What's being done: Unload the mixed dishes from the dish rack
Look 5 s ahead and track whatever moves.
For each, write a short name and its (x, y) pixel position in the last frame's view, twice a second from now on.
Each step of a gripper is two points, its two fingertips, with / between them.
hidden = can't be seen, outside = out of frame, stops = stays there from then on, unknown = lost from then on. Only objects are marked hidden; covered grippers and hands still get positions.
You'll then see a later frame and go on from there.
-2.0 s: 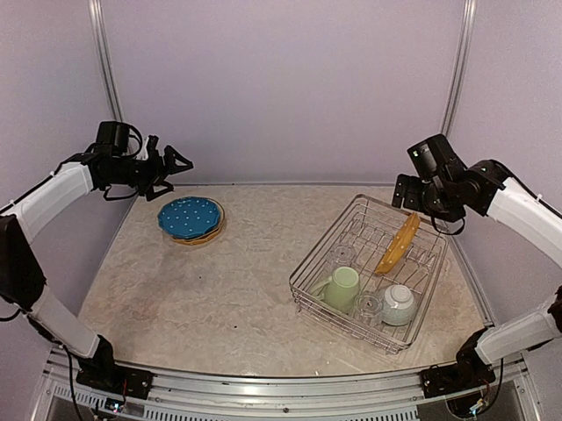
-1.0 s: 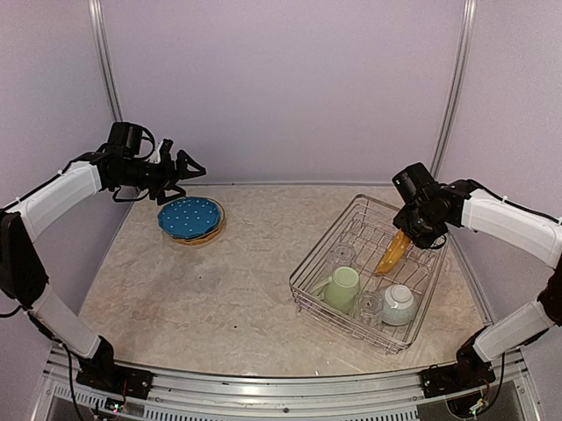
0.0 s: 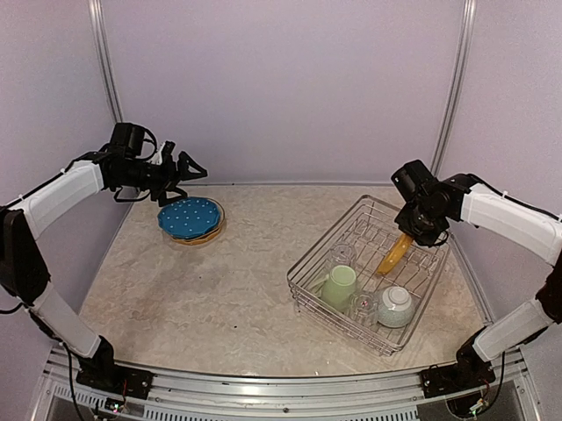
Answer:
yellow dotted plate: (399, 246) (407, 236) (409, 220) (350, 218) (294, 214) (285, 203) (284, 199) (264, 198) (209, 202) (188, 208) (187, 209)
robot's left gripper: (187, 195)/(206, 174) (189, 198)/(208, 178) (192, 200)/(211, 179) (209, 200)/(223, 177) (243, 222)/(252, 196) (256, 220)/(257, 205) (258, 211)/(258, 205) (246, 214)/(247, 208) (188, 215)/(190, 210) (167, 219)/(170, 214) (167, 219)/(170, 215)
robot's right gripper: (410, 228)/(417, 233) (419, 215)/(427, 220) (425, 204)/(432, 209) (372, 186)/(376, 192) (315, 200)/(318, 206) (309, 189)/(311, 194) (309, 185)/(311, 191) (313, 186)/(324, 204) (337, 181)/(351, 200) (347, 184)/(362, 202) (353, 182)/(368, 200)

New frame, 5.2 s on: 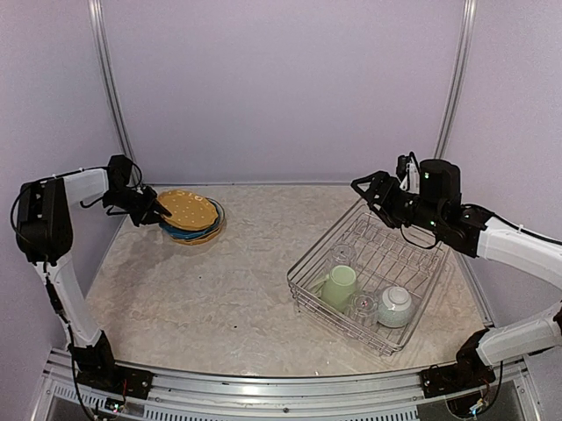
clear drinking glass: (341, 260) (341, 260) (341, 260) (341, 260) (341, 260) (343, 256) (351, 239) (353, 213) (304, 204) (289, 205) (280, 204)
robot's left gripper: (167, 220)/(171, 214) (162, 220)/(174, 202) (154, 211)/(170, 189) (165, 204)/(184, 181) (181, 206)/(202, 186) (182, 206)/(203, 187) (185, 207)/(206, 188) (219, 203)/(229, 180) (261, 214)/(260, 193) (266, 214)/(262, 200) (265, 207)/(263, 201)
robot's right gripper: (354, 183)/(369, 202) (360, 188)/(378, 208) (349, 207)/(372, 219) (326, 240)/(356, 240) (326, 257)/(353, 251) (332, 255)/(356, 249) (343, 228)/(368, 224) (358, 202)/(377, 208) (317, 190)/(324, 199) (293, 193)/(298, 201) (289, 195)/(294, 204)

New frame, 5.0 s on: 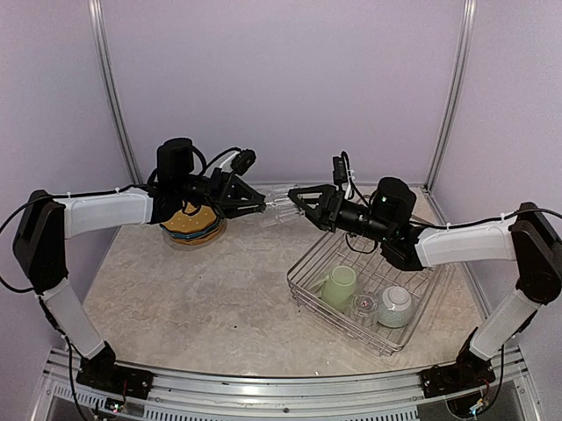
clear drinking glass: (280, 204) (275, 212) (247, 205) (179, 272) (168, 313) (164, 327) stops
robot's left gripper: (265, 207)/(263, 201) (264, 207)/(264, 207) (243, 196)/(244, 195) (186, 274)/(187, 274) (185, 323)/(186, 324) (171, 333)/(182, 335) (173, 311)/(198, 315) (200, 236)/(233, 233) (260, 228)/(287, 220) (256, 236)/(281, 226) (253, 235)/(279, 224)
robot's right gripper: (289, 194)/(293, 203) (289, 200)/(300, 211) (326, 187)/(348, 197) (334, 195)/(361, 200) (334, 198)/(362, 202) (336, 203)/(364, 208) (338, 216)/(369, 215) (336, 255)/(367, 244) (321, 288)/(350, 269) (321, 294)/(344, 276) (322, 290)/(344, 274)

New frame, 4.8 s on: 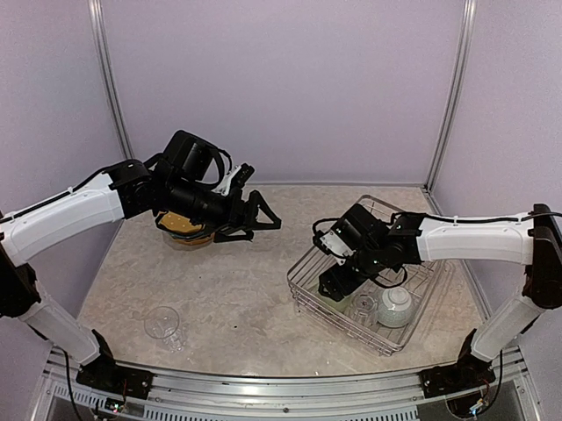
light green mug: (337, 289) (336, 279) (337, 255) (317, 230) (306, 219) (304, 223) (289, 230) (250, 236) (212, 243) (190, 264) (179, 283)
robot's left gripper: (253, 235)/(279, 225) (252, 234)/(278, 223) (252, 230)/(274, 214) (271, 228)/(278, 198) (287, 222)/(286, 193) (305, 223)/(305, 203) (306, 215)/(306, 211) (285, 219)/(286, 215) (229, 226)/(232, 225) (188, 265)/(192, 264) (191, 275)/(194, 273)
robot's right gripper: (321, 292)/(342, 275) (322, 277)/(345, 261) (327, 254)/(351, 241) (315, 222)/(333, 209) (304, 213)/(318, 196) (303, 221)/(319, 206) (303, 231)/(318, 216) (298, 242)/(315, 226) (299, 234)/(321, 218) (296, 233)/(320, 218) (304, 228)/(328, 215)

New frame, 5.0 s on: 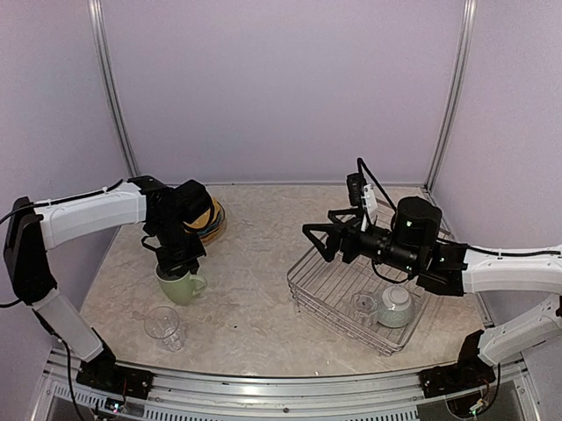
light green mug: (179, 284) (178, 292) (176, 297) stops
clear drinking glass: (363, 310) (363, 310) (363, 310) (363, 310) (363, 310) (363, 310) (363, 310) (363, 310) (357, 285) (350, 260) (346, 230)
robot's left gripper: (190, 277)/(193, 275) (187, 290)/(190, 289) (185, 292)/(189, 291) (174, 291)/(192, 283) (162, 253)/(189, 236) (164, 222)/(194, 206) (174, 226)/(204, 211) (178, 229)/(207, 214) (178, 230)/(207, 214) (179, 231)/(208, 214) (195, 234)/(219, 212)
robot's right gripper: (304, 228)/(328, 215) (305, 231)/(329, 219) (304, 233)/(328, 221) (304, 234)/(328, 223) (315, 244)/(344, 233) (337, 273)/(369, 261) (342, 300)/(374, 285) (345, 313)/(373, 298) (348, 314)/(370, 301) (347, 280)/(371, 270) (347, 224)/(367, 225)

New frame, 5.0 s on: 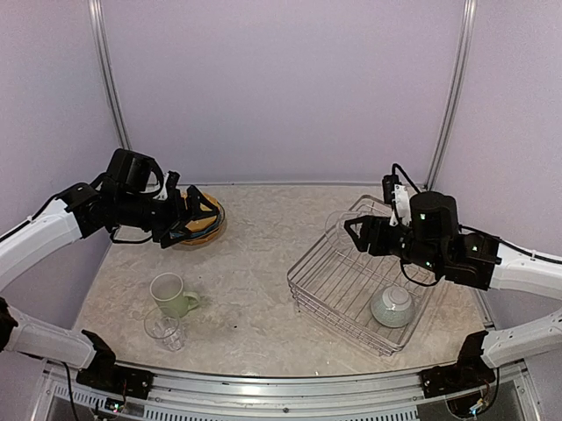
clear drinking glass: (348, 231) (316, 227) (294, 234) (292, 229) (290, 231) (273, 239) (219, 274) (163, 306) (154, 310) (154, 313) (154, 316)
robot's left gripper: (192, 233)/(217, 211) (243, 237)/(253, 210) (273, 236)/(276, 212) (283, 227)/(282, 215) (286, 219)/(285, 218) (273, 226)/(273, 225) (223, 258)/(224, 257) (168, 297)/(169, 296) (169, 303)/(170, 302) stops
robot's right gripper: (346, 225)/(367, 225) (322, 221)/(333, 222) (300, 229)/(306, 229) (302, 223)/(306, 223) (300, 227)/(303, 227) (300, 228)/(309, 227) (300, 231)/(314, 229) (299, 232)/(314, 230) (301, 229)/(317, 228) stops

